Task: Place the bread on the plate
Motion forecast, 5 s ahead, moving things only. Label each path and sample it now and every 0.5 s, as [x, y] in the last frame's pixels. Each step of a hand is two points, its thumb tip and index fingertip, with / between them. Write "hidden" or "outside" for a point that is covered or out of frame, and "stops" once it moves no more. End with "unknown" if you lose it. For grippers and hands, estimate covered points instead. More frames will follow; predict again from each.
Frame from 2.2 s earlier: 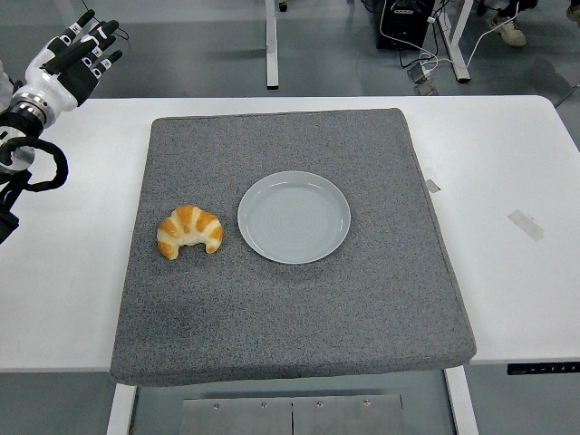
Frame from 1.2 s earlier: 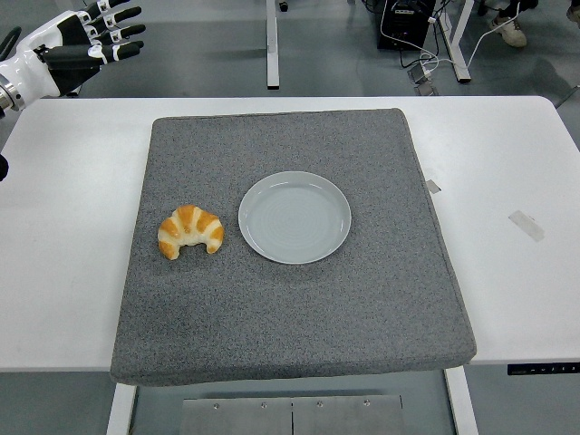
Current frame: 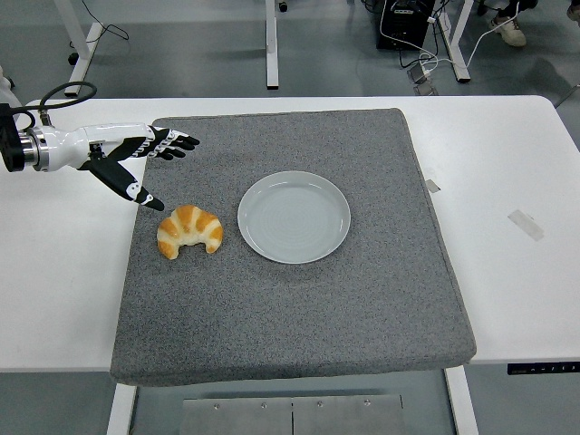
croissant: [189, 230] [189, 230] [189, 230] [189, 230] [185, 236] [185, 234] [188, 224] [191, 191] [197, 148] [230, 145] [260, 160]
white and black robot hand: [162, 208]/[198, 142] [175, 240]/[215, 179] [179, 249]/[219, 189] [190, 246]/[226, 201] [197, 241]/[219, 224] [198, 237]/[216, 225] [202, 226]/[216, 218] [206, 194]/[219, 185] [211, 150]/[224, 140] [244, 147]/[257, 139] [275, 163]/[287, 156]

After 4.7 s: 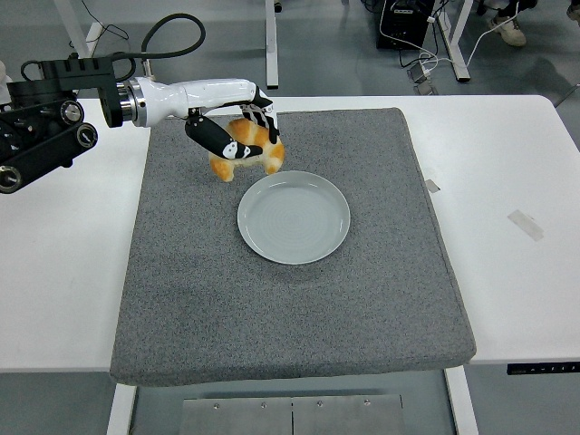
croissant: [246, 148] [267, 167] [279, 186] [279, 204] [278, 211] [283, 216] [281, 214] [282, 209] stops
white and black robot hand: [261, 150]/[274, 142] [282, 171]/[295, 163] [294, 191]/[306, 185] [293, 208]/[304, 203] [292, 216]/[303, 211] [297, 222]/[308, 216] [295, 219]/[306, 214] [291, 223]/[328, 178] [302, 174]/[324, 104] [254, 75]/[233, 25] [184, 40]/[154, 21]

